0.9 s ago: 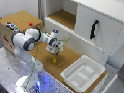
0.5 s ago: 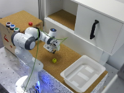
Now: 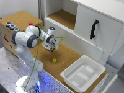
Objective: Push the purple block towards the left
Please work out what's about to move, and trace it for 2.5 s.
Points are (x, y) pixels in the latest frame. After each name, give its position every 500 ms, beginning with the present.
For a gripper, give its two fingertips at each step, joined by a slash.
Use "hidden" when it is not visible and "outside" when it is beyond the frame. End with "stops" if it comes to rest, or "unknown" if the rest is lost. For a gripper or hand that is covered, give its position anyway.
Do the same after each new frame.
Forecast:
gripper: (51, 47)/(51, 47) (50, 46)/(50, 46) (50, 44)/(50, 44) (51, 44)/(49, 42) (52, 45)/(48, 41) (52, 45)/(47, 41)

